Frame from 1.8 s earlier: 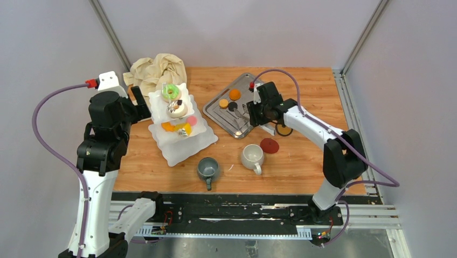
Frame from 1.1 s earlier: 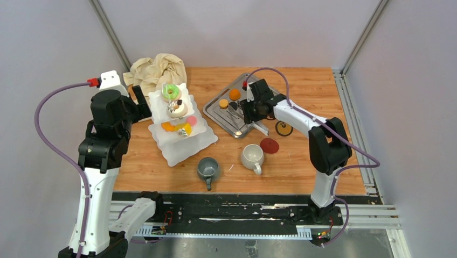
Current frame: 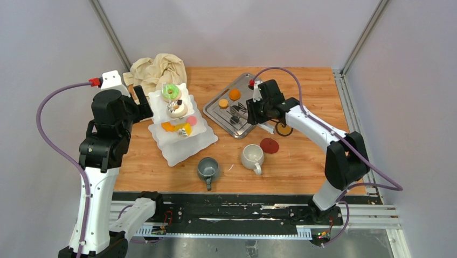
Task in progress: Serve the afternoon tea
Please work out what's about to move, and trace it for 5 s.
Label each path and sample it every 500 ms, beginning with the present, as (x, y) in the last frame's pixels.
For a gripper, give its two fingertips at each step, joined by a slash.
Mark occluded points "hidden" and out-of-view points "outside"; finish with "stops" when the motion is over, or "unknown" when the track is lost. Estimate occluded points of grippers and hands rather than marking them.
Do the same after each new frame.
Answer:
metal tongs: (253, 119) (234, 133) (217, 146) (203, 150) (197, 151) (194, 150) (192, 150) (199, 150) (217, 144) (240, 127) (239, 119)
dark round cookie: (235, 109) (210, 125) (192, 141) (179, 144) (174, 143) (173, 142) stops
robot's right gripper: (249, 121)/(256, 118) (231, 135)/(236, 132) (215, 151)/(220, 147) (198, 153)/(204, 149) (193, 155)/(199, 152) (190, 152)/(196, 150) (186, 151)/(194, 148) (191, 153)/(198, 150) (215, 147)/(221, 145) (241, 125)/(247, 123) (236, 121)/(244, 117)

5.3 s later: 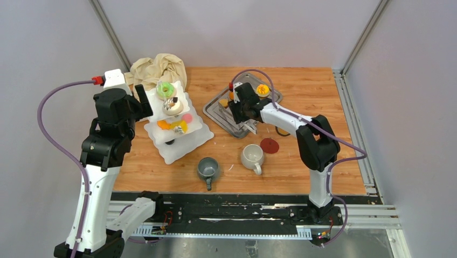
metal tongs: (239, 118) (235, 115) (228, 115) (215, 124) (206, 122) (202, 123) (207, 128) (226, 121) (241, 109) (247, 105) (250, 109)
small tan biscuit: (224, 103) (217, 101) (211, 99) hidden hidden hidden hidden hidden hidden hidden hidden
robot's right gripper: (236, 119)/(243, 115) (235, 117)/(242, 114) (223, 116)/(230, 112) (205, 127)/(210, 123) (198, 126)/(203, 122) (195, 128)/(200, 123) (199, 133)/(204, 129) (211, 126)/(215, 122) (248, 106)/(255, 103) (245, 106)/(252, 104) (250, 108)/(253, 107)

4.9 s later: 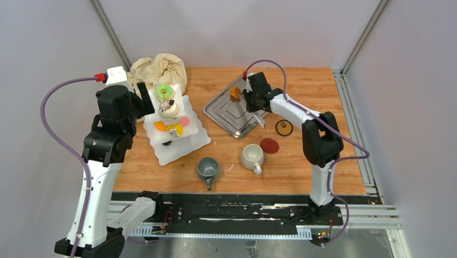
metal tongs: (249, 108) (257, 110) (255, 104) (257, 109) (261, 119) (262, 120) (263, 120) (264, 118) (264, 118) (265, 116) (267, 112)
round orange pastry: (235, 93) (237, 90) (235, 78) (240, 83) (247, 98) (249, 99) (251, 98) (253, 96) stops
robot's left gripper: (122, 104)/(146, 98) (154, 90)/(176, 89) (178, 91)/(198, 92) (175, 91)/(195, 93) (173, 91)/(194, 92) stops
robot's right gripper: (249, 108)/(252, 107) (256, 108)/(259, 109) (251, 104)/(252, 105) (254, 103)/(253, 106) (259, 117)/(258, 120) (260, 117)/(259, 121) (261, 117)/(260, 122) (263, 115)/(260, 120) (263, 115)/(260, 121) (263, 112)/(261, 118) (261, 109)/(262, 113)

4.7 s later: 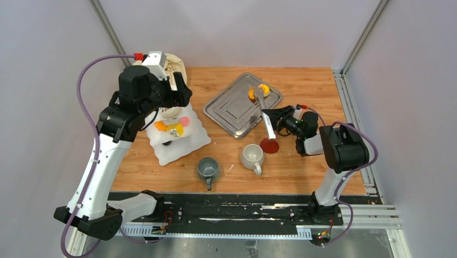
metal tongs: (265, 113) (268, 111) (270, 113) (270, 114) (268, 112) (252, 116) (230, 129) (219, 140) (215, 145) (229, 135) (260, 115)
round orange pastry: (253, 93) (253, 93) (253, 93) (253, 93) (252, 94) (230, 100) (201, 118) (188, 136) (181, 144) stops
robot's left gripper: (170, 91)/(192, 92) (168, 91)/(190, 92) (168, 92)/(189, 93) (167, 93)/(189, 94) (166, 92)/(188, 94) (161, 93)/(184, 94) (153, 92)/(176, 92) stops
robot's right gripper: (262, 110)/(261, 115) (264, 106)/(266, 110) (268, 119)/(273, 122) (266, 112)/(271, 116) (265, 112)/(267, 114) (260, 110)/(262, 112) (228, 130)/(231, 130) (215, 144)/(217, 144) (211, 149)/(215, 148) (217, 142)/(222, 141) (263, 113)/(271, 112)

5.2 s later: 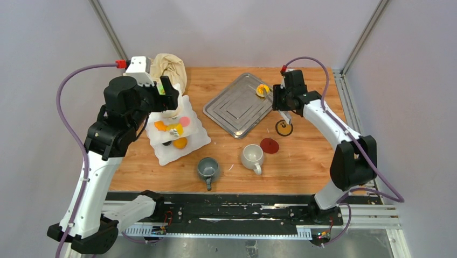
metal tongs: (277, 105) (277, 101) (274, 98) (276, 97) (275, 99) (270, 101) (251, 107) (220, 123) (217, 125) (233, 124) (284, 118)
yellow fruit tart: (263, 91) (263, 91) (263, 91) (263, 91) (261, 90) (253, 91) (230, 98) (196, 122) hidden hidden hidden
robot's right gripper: (273, 106)/(282, 106) (274, 103)/(283, 103) (271, 99)/(280, 101) (274, 95)/(280, 98) (272, 99)/(276, 102) (273, 101)/(275, 102) (240, 108)/(242, 108) (216, 125)/(218, 125) (211, 130)/(215, 130) (214, 126)/(219, 125) (271, 115)/(279, 115)

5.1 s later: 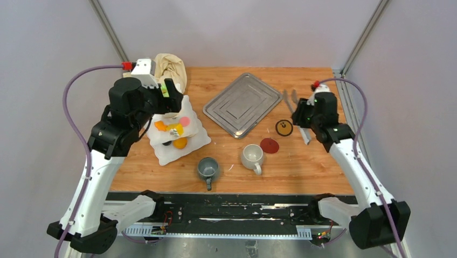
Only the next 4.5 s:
metal tongs: (298, 116) (318, 117) (318, 115) (318, 113) stops
white mug: (252, 157) (252, 157) (252, 157) (252, 157) (252, 157) (252, 157) (258, 149) (274, 136) (285, 129) (286, 127)
robot's left gripper: (161, 94)/(183, 95) (202, 119)/(221, 130) (199, 124)/(219, 132) (200, 118)/(221, 126) (202, 127)/(222, 136) (201, 130)/(222, 138) (201, 130)/(221, 138) (203, 132)/(224, 140) stops
robot's right gripper: (293, 116)/(301, 117) (314, 128)/(321, 130) (313, 105)/(325, 109) (308, 103)/(325, 109) (264, 159)/(281, 154) (255, 173)/(269, 166) (259, 169)/(262, 168) (288, 138)/(291, 138) stops

